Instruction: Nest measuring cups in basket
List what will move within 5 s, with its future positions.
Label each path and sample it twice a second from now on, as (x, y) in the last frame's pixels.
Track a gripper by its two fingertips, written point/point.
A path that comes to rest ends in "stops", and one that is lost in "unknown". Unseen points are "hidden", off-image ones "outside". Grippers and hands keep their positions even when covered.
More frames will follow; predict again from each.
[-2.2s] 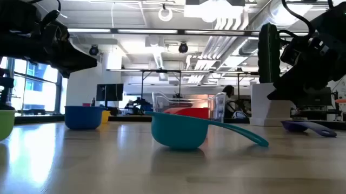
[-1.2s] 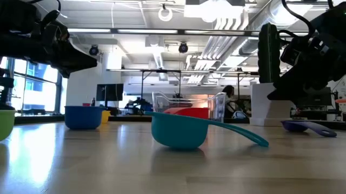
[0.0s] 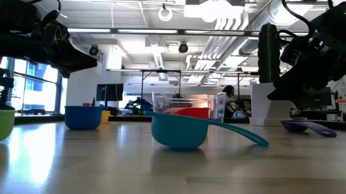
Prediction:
robot's left gripper: (97, 64)/(97, 62) (97, 64)/(97, 62) (97, 64)/(97, 62) (98, 65)/(98, 61) (98, 63)/(98, 58) (97, 66)/(99, 59) (98, 33)/(97, 24) (112, 16)/(112, 7) (136, 16)/(137, 8) (155, 18)/(157, 8) (164, 41)/(169, 31)
robot's right gripper: (273, 87)/(267, 98) (273, 87)/(267, 98) (273, 87)/(267, 98) (273, 87)/(267, 98) (273, 87)/(267, 98) (265, 79)/(261, 91) (256, 22)/(249, 40) outside outside outside outside

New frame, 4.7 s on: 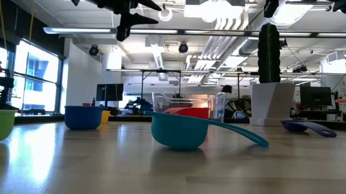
red measuring cup: (190, 116) (190, 116) (190, 116) (190, 116) (190, 116) (190, 116) (192, 117) (191, 116) (191, 108) (207, 80) (205, 80)
robot's left gripper: (159, 22)/(162, 11) (166, 56)/(172, 47) (169, 85)/(176, 78) (170, 108)/(178, 102) (172, 113)/(180, 107) (172, 114)/(179, 109) (174, 118)/(182, 112) (178, 116)/(182, 114) (181, 114)/(181, 114) (204, 85)/(204, 84) (195, 88)/(196, 88)
robot's right gripper: outside outside outside outside outside outside outside outside outside outside/(243, 0) outside/(243, 1)

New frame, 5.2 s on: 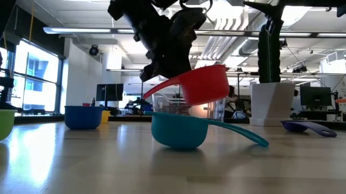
red measuring cup: (201, 85) (199, 113) (202, 119) (208, 120) stops
robot's left gripper: (194, 90)/(194, 90) (189, 117)/(189, 117) (192, 115)/(195, 114) (198, 111)/(202, 107) (198, 105)/(202, 99) (204, 76)/(209, 69) (187, 46)/(190, 40) (156, 35)/(159, 30) (146, 33)/(148, 29) stops
robot's right gripper: outside/(243, 1) outside/(243, 3) outside/(243, 4) outside/(243, 4) outside/(243, 3) outside outside (222, 2)/(235, 24) (221, 56)/(244, 75) (225, 101)/(251, 116) (226, 122)/(247, 133)

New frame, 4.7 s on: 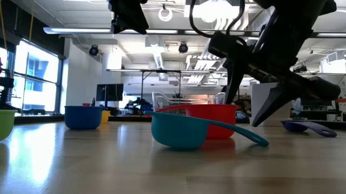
red measuring cup: (208, 120) (211, 118) (216, 99) (232, 52) (271, 22) (320, 16) (341, 24) hidden hidden hidden hidden
robot's right gripper: (225, 113)/(251, 127) (230, 124)/(239, 129) (229, 114)/(231, 115) (237, 66)/(238, 67) (258, 43)/(258, 45) (300, 31)/(298, 33) (331, 33)/(327, 35) outside outside outside/(344, 93) outside/(328, 93)

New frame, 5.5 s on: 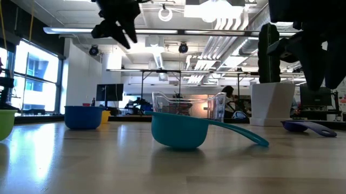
blue measuring cup: (84, 117) (84, 117) (84, 117) (84, 117) (83, 117) (94, 105) (122, 72) (135, 54) (112, 99) (111, 116) (110, 118)
robot's left gripper: (130, 49)/(135, 44) (103, 65)/(109, 62) (70, 86)/(78, 86) (67, 101)/(76, 100) (67, 113)/(76, 113) (80, 113)/(81, 113) (127, 72)/(127, 72) (141, 59)/(141, 59) (127, 97)/(127, 97) (126, 111)/(125, 111) (127, 111)/(124, 112)
robot's right gripper: (324, 91)/(311, 93) (266, 70)/(261, 73) (237, 49)/(235, 53) (238, 49)/(235, 53) (237, 49)/(234, 53) (234, 50)/(232, 54) (217, 49)/(218, 52) (211, 55)/(215, 59) (208, 54)/(213, 58) stops

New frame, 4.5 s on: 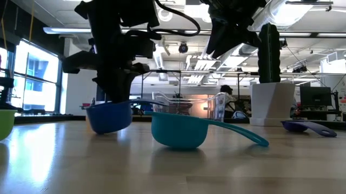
robot's left gripper: (126, 111)/(125, 111) (127, 111)/(124, 112) (126, 111)/(122, 112) (120, 109)/(117, 110) (118, 98)/(116, 98) (121, 71)/(119, 69) (112, 37)/(111, 34) (82, 13)/(82, 8) (72, 1)/outside stops
robot's right gripper: (208, 54)/(212, 58) (208, 54)/(212, 58) (208, 54)/(213, 58) (208, 54)/(213, 58) (208, 54)/(213, 58) (209, 54)/(214, 58) (208, 52)/(212, 56) (177, 19)/(181, 26) outside outside (116, 6)/(124, 19)

